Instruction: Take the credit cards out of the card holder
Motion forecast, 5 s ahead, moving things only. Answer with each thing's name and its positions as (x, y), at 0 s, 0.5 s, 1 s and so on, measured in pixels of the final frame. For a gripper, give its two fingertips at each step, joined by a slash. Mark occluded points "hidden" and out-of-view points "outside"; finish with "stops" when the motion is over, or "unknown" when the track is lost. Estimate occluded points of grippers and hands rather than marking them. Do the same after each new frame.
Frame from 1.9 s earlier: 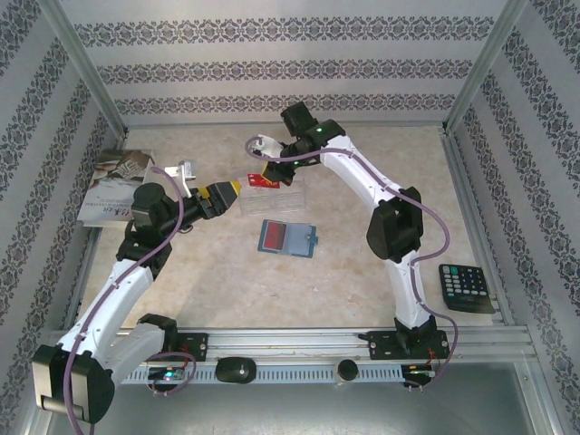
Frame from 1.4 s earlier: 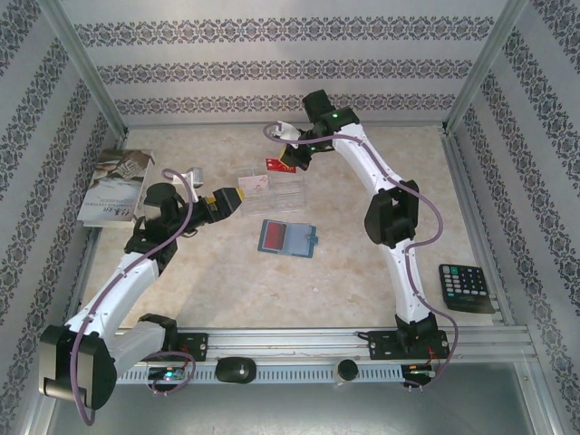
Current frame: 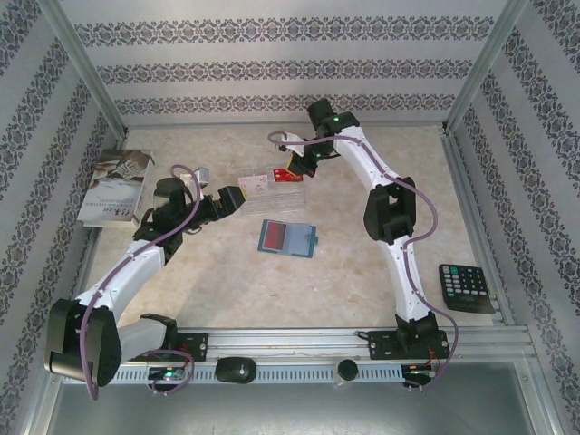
robot's left gripper: (227, 202)/(245, 194) (229, 202)/(246, 193) (225, 198)/(242, 190) (224, 208)/(237, 199) (219, 222)/(234, 213) (218, 226)/(233, 218) (221, 229)/(236, 221) (227, 231)/(241, 223) (234, 234)/(250, 227) stops
robot's right gripper: (289, 171)/(289, 171) (287, 175)/(288, 166) (276, 156)/(290, 132) (272, 197)/(296, 188) (268, 247)/(283, 239) (268, 240)/(280, 230) (272, 239)/(273, 238) (271, 244)/(272, 244) (279, 235)/(286, 231) (275, 233)/(283, 228) (273, 233)/(273, 233)

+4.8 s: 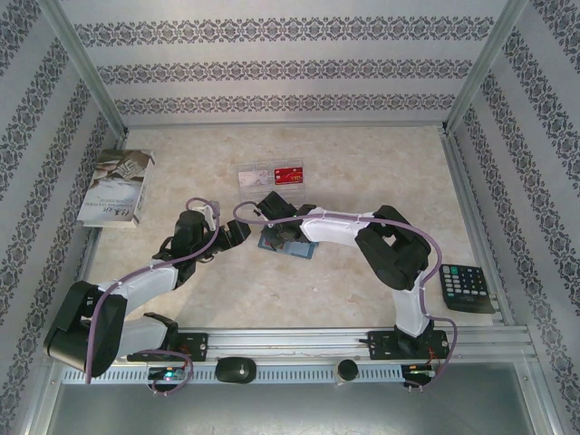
red VIP card: (274, 237) (262, 250) stops
blue card holder: (287, 239) (275, 247) stops
robot's left gripper: (234, 232)/(249, 226) (233, 231)/(249, 225) (228, 223)/(245, 217) (225, 224)/(243, 219) (213, 226)/(232, 219) (213, 226)/(231, 220) (215, 227)/(232, 221) stops
robot's right gripper: (276, 232)/(276, 232) (260, 248)/(260, 248) (261, 213)/(288, 201) (263, 220)/(284, 213) (265, 249)/(276, 241) (263, 253)/(270, 246) (264, 249)/(264, 249) (259, 242)/(271, 235) (259, 246)/(268, 240) (258, 246)/(268, 238) (264, 245)/(274, 239)

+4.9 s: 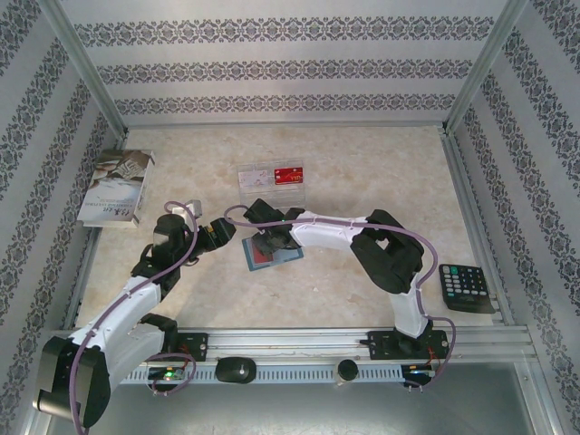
red VIP card: (261, 250) (262, 250) (265, 245) (265, 242) (265, 240) (264, 238) (264, 237) (278, 240) (286, 242) stops
robot's left gripper: (218, 229)/(234, 223) (218, 229)/(234, 223) (231, 235)/(243, 231) (247, 236)/(255, 233) (259, 233)/(264, 231) (261, 234)/(261, 234) (261, 231)/(261, 231) (281, 236)/(287, 234) (279, 227)/(289, 226) (278, 235)/(288, 233) (274, 240)/(284, 238)
robot's right gripper: (263, 244)/(273, 238) (267, 245)/(269, 244) (271, 240)/(271, 240) (268, 235)/(268, 235) (267, 235)/(268, 235) (268, 235)/(269, 235) (288, 229)/(291, 229) (291, 238)/(295, 238) (305, 225)/(309, 225) (294, 240)/(294, 240) (294, 240)/(294, 240)

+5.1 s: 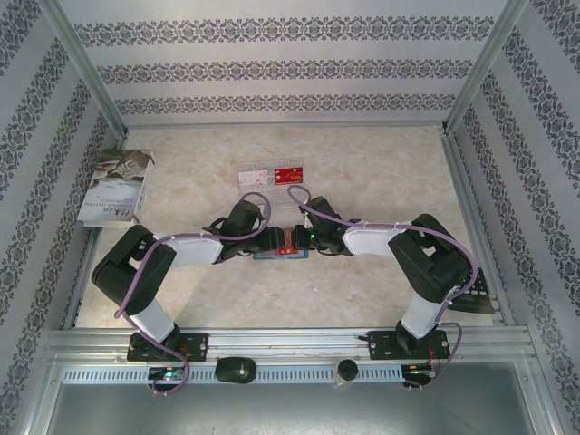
red VIP card: (286, 241) (286, 241) (286, 241) (286, 241) (286, 240) (286, 238) (285, 237) (279, 237) (274, 233) (277, 197) (279, 183)
robot's left gripper: (273, 241)/(283, 239) (275, 240)/(282, 238) (280, 241)/(287, 240) (277, 243)/(284, 242) (278, 243)/(284, 242) (281, 240)/(283, 239) (280, 239)/(280, 239) (274, 237)/(274, 237) (270, 234)/(270, 234) (272, 197)/(272, 197) (272, 189)/(272, 189)
robot's right gripper: (294, 240)/(294, 240) (294, 239)/(295, 239) (294, 239)/(294, 239) (294, 239)/(294, 239) (294, 238)/(294, 238) (294, 238)/(294, 238) (294, 238)/(294, 238) (294, 238)/(295, 238) (294, 237)/(297, 237) (300, 232)/(306, 232) (315, 229)/(321, 230)

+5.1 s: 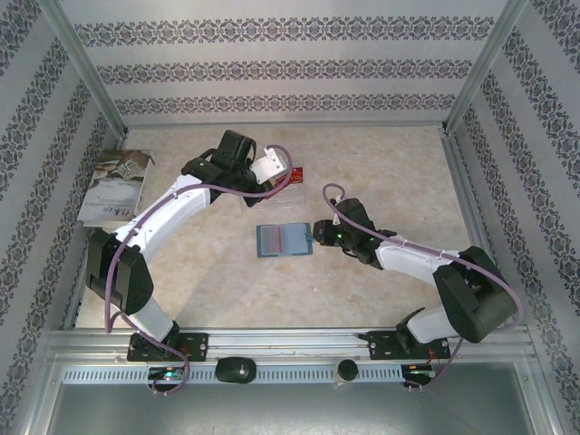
red VIP card: (280, 181) (286, 180) (292, 179) (291, 180) hidden hidden hidden (289, 177) stops
robot's left gripper: (271, 187)/(271, 187) (287, 179)/(287, 179) (288, 181)/(288, 181) (287, 183)/(287, 183) (288, 181)/(288, 181) (288, 181)/(288, 181) (287, 177)/(287, 177) (287, 179)/(287, 179) (285, 178)/(285, 179) (284, 158)/(285, 166) (249, 102)/(281, 125)
robot's right gripper: (316, 229)/(321, 230) (327, 236)/(332, 237) (331, 239)/(336, 241) (331, 240)/(336, 242) (331, 240)/(336, 242) (331, 240)/(336, 241) (331, 239)/(336, 241) (331, 239)/(336, 241) (330, 239)/(336, 241) (330, 239)/(336, 241) (293, 233)/(304, 232)

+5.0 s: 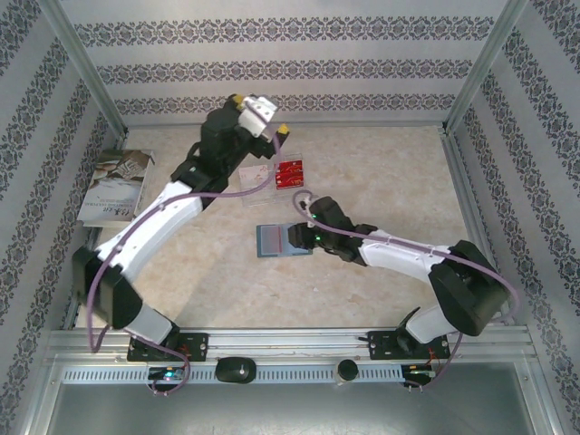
robot's left gripper: (248, 102)/(280, 126) (187, 188)/(215, 181) (189, 216)/(212, 204) (205, 228)/(226, 219) (208, 228)/(229, 219) (227, 235)/(243, 231) (245, 245)/(261, 243) (244, 245)/(261, 243) (246, 245)/(264, 244) (258, 245)/(277, 244) (219, 225)/(242, 219)
robot's right gripper: (292, 233)/(303, 231) (266, 241)/(278, 234) (267, 240)/(273, 235) (271, 239)/(274, 237) (270, 242)/(281, 235) (277, 240)/(277, 240) (276, 244)/(276, 244) (276, 236)/(288, 233) (300, 241)/(311, 239) (293, 229)/(304, 227) (264, 242)/(273, 236)

